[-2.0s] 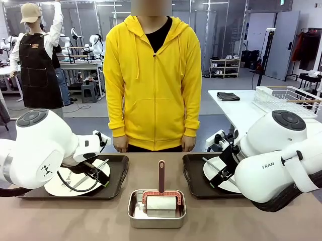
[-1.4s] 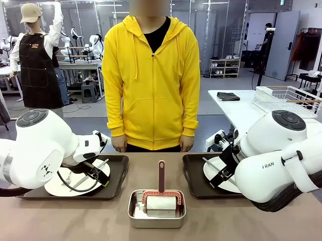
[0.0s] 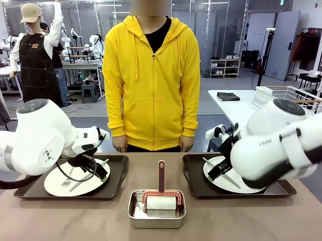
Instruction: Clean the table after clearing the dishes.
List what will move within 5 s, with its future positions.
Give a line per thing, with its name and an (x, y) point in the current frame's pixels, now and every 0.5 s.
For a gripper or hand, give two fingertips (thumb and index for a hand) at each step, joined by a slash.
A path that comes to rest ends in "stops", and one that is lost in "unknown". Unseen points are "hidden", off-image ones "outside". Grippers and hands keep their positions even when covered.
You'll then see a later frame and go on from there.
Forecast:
dark brown tray: (75, 177) (75, 177) (75, 177) (75, 177) (75, 177) (75, 177) (75, 177) (75, 177) (75, 177) (80, 173) (107, 158)
white plate: (77, 177) (77, 177) (77, 177) (77, 177) (77, 177) (77, 177) (77, 177) (77, 177) (77, 177) (83, 172) (109, 157)
silver fork: (70, 173) (70, 173) (70, 173) (70, 173) (70, 173) (70, 173) (70, 173) (70, 173) (70, 173) (75, 168) (100, 154)
silver knife: (89, 175) (89, 175) (89, 175) (89, 175) (89, 175) (89, 175) (89, 175) (89, 175) (89, 175) (93, 171) (115, 157)
hand on the left: (126, 149)/(124, 152) (126, 149)/(124, 152) (126, 149)/(124, 152) (126, 149)/(124, 152) (126, 149)/(124, 152) (126, 149)/(124, 152) (129, 152)/(126, 156) (137, 154)/(133, 158) (102, 149)/(96, 154) (64, 146)/(56, 151) (82, 146)/(74, 149)
hand on the right: (181, 149)/(184, 152) (181, 149)/(184, 152) (181, 149)/(184, 152) (181, 149)/(184, 152) (181, 149)/(184, 152) (180, 149)/(183, 152) (178, 140)/(181, 143) (178, 134)/(180, 137) (156, 142)/(160, 148) (135, 150)/(141, 157) (145, 144)/(150, 147)
robot's left gripper: (103, 179)/(87, 170) (104, 163)/(93, 162) (80, 137)/(84, 150) (5, 141)/(16, 158) outside stops
robot's right gripper: (227, 168)/(211, 178) (225, 161)/(210, 161) (228, 159)/(222, 148) (277, 158)/(280, 141) outside outside outside stops

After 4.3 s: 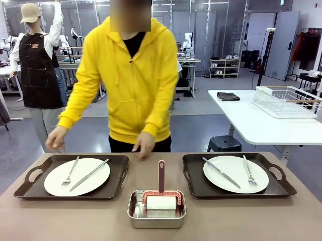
dark brown tray: (75, 177) (89, 166) (154, 139) (224, 112) (239, 109) (244, 108) stops
white plate: (77, 177) (91, 165) (156, 138) (225, 110) (236, 107) (242, 107) stops
silver fork: (70, 173) (83, 162) (146, 137) (216, 112) (233, 108) (241, 108) (242, 108) (242, 108) (242, 108) (243, 108) (240, 105)
silver knife: (89, 175) (99, 165) (159, 138) (224, 111) (237, 107) (242, 107) stops
hand on the left: (63, 145)/(54, 150) (66, 149)/(57, 152) (129, 135)/(122, 138) (203, 118)/(198, 121) (230, 114)/(226, 117) (234, 113)/(231, 116) (210, 133)/(207, 136) (228, 119)/(225, 124) (242, 108)/(239, 112) (242, 107)/(239, 110) (239, 103)/(236, 106)
hand on the right: (134, 151)/(140, 159) (136, 150)/(141, 154) (173, 126)/(178, 128) (211, 101)/(217, 100) outside outside outside outside outside outside (219, 99)/(221, 102)
robot's left gripper: outside outside outside outside outside (54, 128)/(54, 125) (96, 147)/(99, 137) (107, 156)/(110, 144) (107, 157)/(111, 145) (134, 162)/(138, 151) (145, 160)/(149, 153)

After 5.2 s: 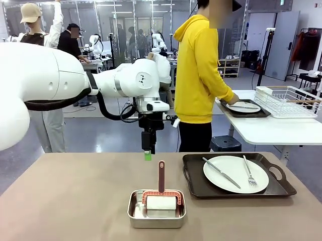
pink lint roller: (162, 192) (162, 192) (162, 192) (162, 192) (162, 192) (162, 192) (161, 192) (160, 188) (147, 182) (116, 172) (116, 172)
silver fork: (238, 102) (238, 95) (238, 87) (238, 79) (240, 76) (238, 78) (239, 71) (240, 66) (247, 71) (262, 89) hidden
dark gray cloth: (224, 95) (229, 91) (234, 86) (238, 81) (240, 77) (239, 80) (237, 74) (232, 72) (227, 75) (223, 83) (225, 89)
hand on the left: (238, 100)/(234, 103) (237, 93)/(234, 97) (235, 86)/(233, 90) (236, 80)/(234, 84) (237, 77)/(236, 81) (234, 79)/(233, 83) (236, 73)/(235, 77) (239, 71)/(238, 75) (247, 74)/(247, 78) (265, 83)/(263, 88) (254, 94)/(252, 98)
hand on the right: (219, 99)/(221, 102) (224, 92)/(228, 95) (229, 85)/(234, 88) (233, 78)/(239, 81) (235, 75)/(241, 79) (234, 77)/(240, 80) (233, 72)/(239, 75) (229, 70)/(234, 73) (225, 72)/(230, 75) (221, 80)/(226, 83) outside
robot's left gripper: (148, 160)/(153, 154) (154, 166)/(157, 159) (156, 171)/(159, 164) (159, 176)/(161, 168) (162, 179)/(163, 171) (161, 180)/(162, 176) (162, 178)/(162, 178) (162, 178)/(162, 176) (145, 162)/(143, 160) (112, 157)/(107, 157) (111, 158)/(106, 158)

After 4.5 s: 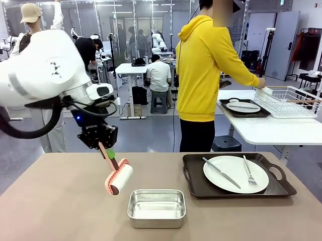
pink lint roller: (116, 172) (116, 172) (115, 172) (117, 172) (115, 172) (116, 176) (113, 180) (100, 181) (70, 183) (42, 186) (19, 186)
silver knife: (243, 107) (243, 107) (243, 107) (249, 94) (246, 86) (243, 77) (243, 75) (237, 77) (237, 74) hidden (259, 76)
dark gray cloth: (223, 83) (225, 89) (227, 94) (235, 89) (242, 84) (246, 79) (241, 77) (238, 80) (232, 78) hidden hidden
hand on the left: (265, 83)/(263, 88) (254, 94)/(252, 98) (243, 105)/(240, 108) (249, 93)/(247, 97) (248, 83)/(246, 88) (245, 75)/(242, 79) (243, 75)/(243, 80) (236, 76)/(235, 80) (240, 73)/(240, 77) outside (259, 76)/(258, 81)
hand on the right: (221, 80)/(226, 83) outside outside (233, 87)/(238, 90) (240, 79)/(246, 85) (241, 75)/(248, 79) (238, 74)/(243, 79) (237, 76)/(243, 79) outside outside outside
robot's left gripper: (112, 157)/(107, 157) (111, 158)/(106, 158) (110, 158)/(105, 158) (111, 158)/(106, 160) (107, 161)/(103, 163) (110, 165)/(106, 168) (106, 170)/(102, 172) (94, 171)/(90, 173) (61, 174)/(57, 176) (33, 175)/(28, 177) (9, 175)/(3, 176)

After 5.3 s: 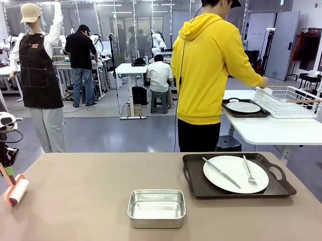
pink lint roller: (13, 186) (9, 154) (9, 156) (10, 157) (33, 132) (97, 101) (130, 124) (142, 155) (145, 161) (146, 164) (151, 178)
white plate: (243, 107) (243, 107) (240, 101) (242, 95) (251, 90) (256, 91) (248, 87) (248, 93) (243, 86) (268, 74) (287, 80)
dark gray cloth: hidden hidden (242, 108) (246, 95) (245, 90) (245, 84) (254, 85) (246, 88) (241, 94) (234, 91) hidden
hand on the left: (267, 81)/(265, 86) (271, 93)/(267, 97) (258, 99)/(255, 104) (250, 92)/(248, 98) (252, 85)/(250, 91) (254, 85)/(253, 91) (250, 82)/(248, 88) (249, 84)/(248, 89) (250, 76)/(249, 82) (273, 66)/(272, 72) (293, 70)/(292, 76)
hand on the right: outside outside (232, 102)/(238, 107) (237, 90)/(244, 94) (240, 86)/(247, 91) (241, 78)/(249, 80) (250, 80)/(259, 81) (242, 82)/(248, 84) (235, 89)/(242, 93) (230, 89)/(236, 91) outside
robot's left gripper: (7, 173)/(1, 174) (2, 144)/outside (3, 146)/outside (3, 146)/outside (25, 123)/(20, 121) (95, 93)/(93, 89) (129, 114)/(129, 111) (146, 149)/(146, 145) (145, 151)/(145, 147) (146, 153)/(146, 149) (153, 172)/(154, 168)

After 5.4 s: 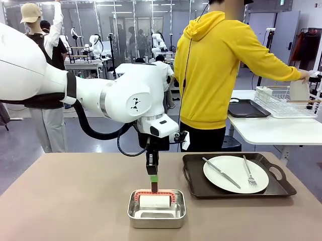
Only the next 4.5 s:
hand on the left: (307, 75)/(305, 82) (308, 85)/(312, 84) (264, 98)/(263, 102) (235, 113)/(230, 118) (224, 119)/(218, 123) (219, 121)/(212, 125) (211, 122)/(206, 126) (167, 132)/(164, 136) (130, 140)/(127, 144) (124, 141)/(122, 144)
hand on the right: outside outside (223, 99)/(228, 101) outside outside outside outside (199, 122)/(200, 126) (186, 132)/(188, 136) (180, 141)/(182, 145)
robot's left gripper: (155, 181)/(156, 177) (156, 181)/(156, 178) (156, 180)/(157, 177) (156, 179)/(156, 176) (153, 174)/(154, 168) (152, 171)/(154, 162) (153, 171)/(155, 161) (153, 171)/(155, 160) (153, 171)/(155, 160) (154, 168)/(156, 158)

